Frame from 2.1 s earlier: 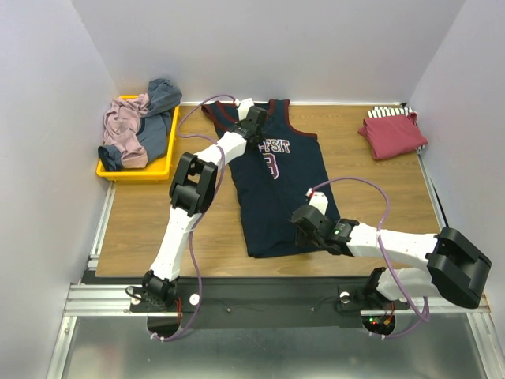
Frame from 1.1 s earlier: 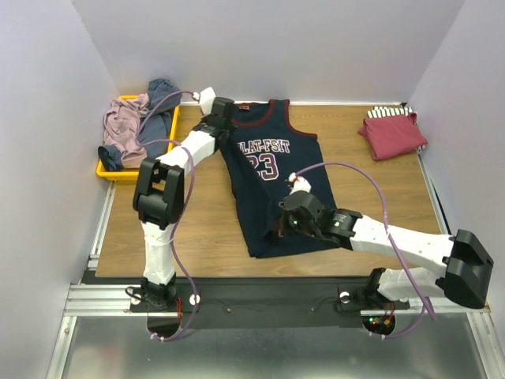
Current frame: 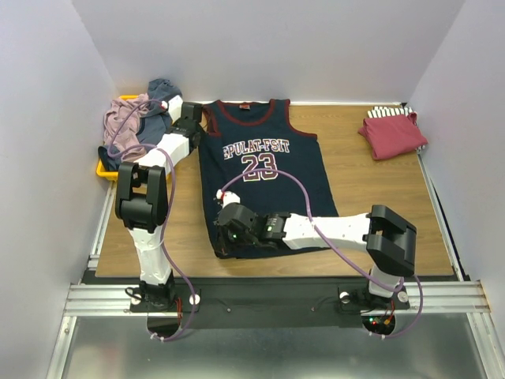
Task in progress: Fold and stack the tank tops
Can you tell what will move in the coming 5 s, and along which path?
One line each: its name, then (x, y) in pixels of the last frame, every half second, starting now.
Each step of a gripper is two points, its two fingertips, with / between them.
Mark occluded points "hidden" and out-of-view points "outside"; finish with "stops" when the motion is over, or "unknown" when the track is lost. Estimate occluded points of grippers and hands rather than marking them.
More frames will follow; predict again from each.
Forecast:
navy tank top with maroon trim: (265, 181) (270, 181) (273, 181) stops
robot's left gripper: (197, 137)/(197, 137) (210, 138)/(210, 138) (244, 134)/(244, 134) (251, 140)/(251, 140) (260, 139)/(260, 139) (257, 146)/(265, 144) (245, 146)/(248, 145) (234, 213)/(235, 212) (242, 246)/(250, 244) (243, 252)/(245, 252) (239, 252)/(239, 252)
robot's right gripper: (215, 247)/(215, 247) (228, 249)/(228, 249) (257, 244)/(257, 244) (274, 248)/(274, 248) (277, 250)/(277, 250) (277, 251)/(277, 251) (274, 252)/(283, 252) (270, 242)/(280, 241) (269, 241)/(278, 239) (272, 242)/(280, 241) (274, 244)/(280, 243)

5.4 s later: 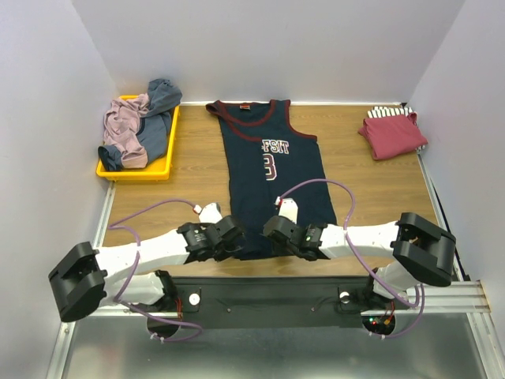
navy tank top with maroon trim: (275, 182) (273, 182) (272, 183) (270, 185) (268, 198) stops
robot's left gripper: (234, 250)/(234, 250) (225, 232)/(227, 231) (244, 221)/(244, 221) (255, 245)/(255, 245) (246, 263)/(246, 263) (248, 245)/(253, 244) (309, 254)/(316, 256) (320, 268)/(328, 271) (316, 274)/(324, 277) (321, 278)/(328, 282) (322, 281)/(322, 281)
robot's right gripper: (272, 244)/(278, 243) (267, 248)/(273, 247) (254, 248)/(269, 246) (289, 180)/(306, 184) (314, 163)/(329, 168) (316, 161)/(326, 164) stops

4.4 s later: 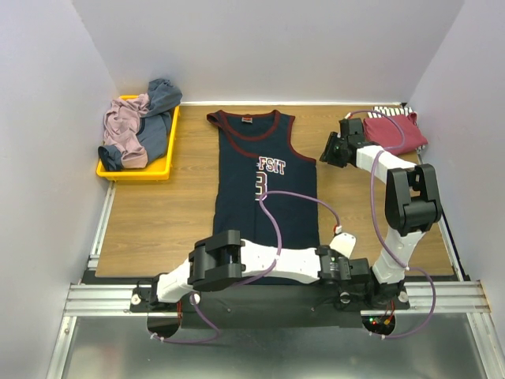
navy tank top with maroon trim: (265, 200) (265, 200) (265, 200) (265, 200) (265, 200) (265, 200) (265, 200) (263, 198) (259, 197) (254, 197) (251, 197)
robot's left gripper: (321, 277)/(329, 281) (323, 280)/(324, 281) (311, 274)/(311, 274) (314, 274)/(314, 274) (315, 273)/(315, 273) (316, 273)/(316, 273) (315, 273)/(315, 273) (314, 272)/(314, 272) (300, 273)/(300, 273) (280, 275)/(280, 275) (267, 277)/(267, 277)
robot's right gripper: (320, 159)/(327, 162) (319, 160)/(326, 162) (316, 163)/(325, 166) (315, 165)/(322, 168) (314, 162)/(320, 165) (314, 159)/(320, 161) (311, 161)/(317, 163) (314, 161)/(314, 161) (305, 151)/(305, 151) (282, 149)/(282, 149) (266, 150)/(266, 150)

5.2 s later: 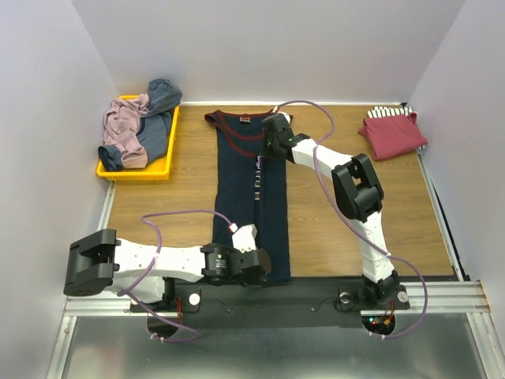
navy tank top with maroon trim: (250, 197) (249, 197) (248, 197) (248, 197) (248, 197) (248, 197) (248, 197) (248, 197) (247, 197) (249, 189) (252, 177)
robot's left gripper: (262, 278)/(262, 278) (258, 279)/(258, 279) (255, 280)/(255, 280) (249, 280)/(255, 279) (231, 249)/(239, 244) (207, 237)/(216, 232) (201, 254)/(221, 245) (194, 190)/(213, 181) (207, 172)/(224, 167) (218, 156)/(218, 156) (218, 145)/(228, 140)
robot's right gripper: (263, 153)/(263, 153) (261, 153)/(261, 153) (256, 150)/(256, 150) (250, 154)/(256, 155) (246, 148)/(266, 151) (277, 205)/(296, 207) (281, 249)/(298, 252) (274, 197)/(291, 202) (272, 162)/(283, 166) (274, 154)/(274, 155) (272, 136)/(284, 140)

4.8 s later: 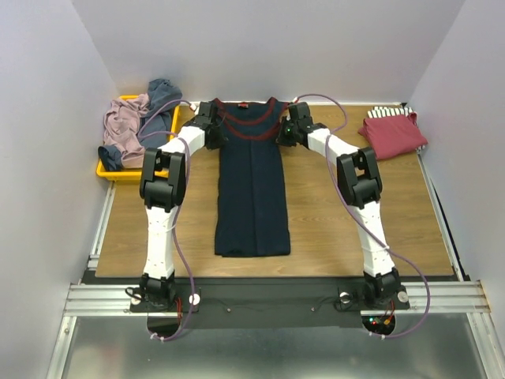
navy tank top with maroon trim: (252, 178) (252, 176) (252, 176) (252, 176) (252, 176) (252, 176) (253, 182) (253, 191) (248, 177) (248, 167) (248, 157)
robot's left gripper: (222, 146)/(222, 146) (203, 150)/(215, 143) (212, 231)/(224, 226) (209, 252)/(221, 247) (214, 253)/(226, 248) (222, 251)/(227, 249) (229, 256)/(229, 256) (232, 275)/(232, 275) (232, 228)/(232, 228) (230, 193)/(230, 193) (229, 173)/(229, 173)
robot's right gripper: (275, 142)/(276, 143) (280, 146)/(298, 150) (294, 217)/(312, 220) (289, 245)/(306, 248) (283, 244)/(296, 248) (285, 247)/(290, 249) (288, 252)/(288, 252) (298, 267)/(298, 267) (278, 227)/(278, 227) (276, 191)/(276, 191) (275, 168)/(275, 168)

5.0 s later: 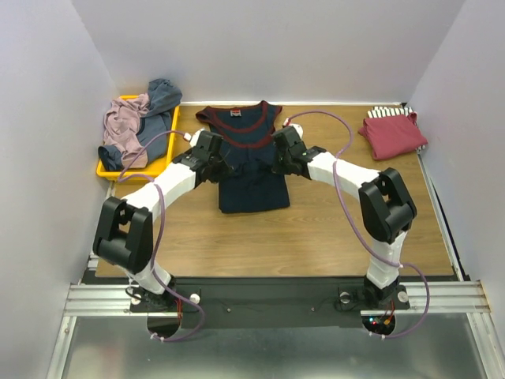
navy tank top with maroon trim: (248, 157) (246, 150) (246, 152) (249, 174) (251, 198) (249, 191) (247, 178) (247, 175) (248, 173) (247, 170) (246, 168)
robot's left gripper: (229, 173)/(229, 173) (229, 162)/(229, 162) (231, 171)/(231, 171) (242, 231)/(242, 231) (248, 280)/(248, 280) (237, 255)/(237, 255) (226, 194)/(226, 194) (227, 178)/(227, 178) (229, 179)/(229, 179) (230, 171)/(230, 171) (228, 166)/(228, 166)
robot's right gripper: (275, 168)/(275, 168) (273, 161)/(273, 161) (276, 168)/(276, 168) (277, 222)/(277, 222) (283, 273)/(283, 273) (283, 244)/(283, 244) (284, 200)/(284, 200) (277, 183)/(277, 183) (279, 185)/(279, 185) (273, 174)/(273, 174) (269, 166)/(269, 166)

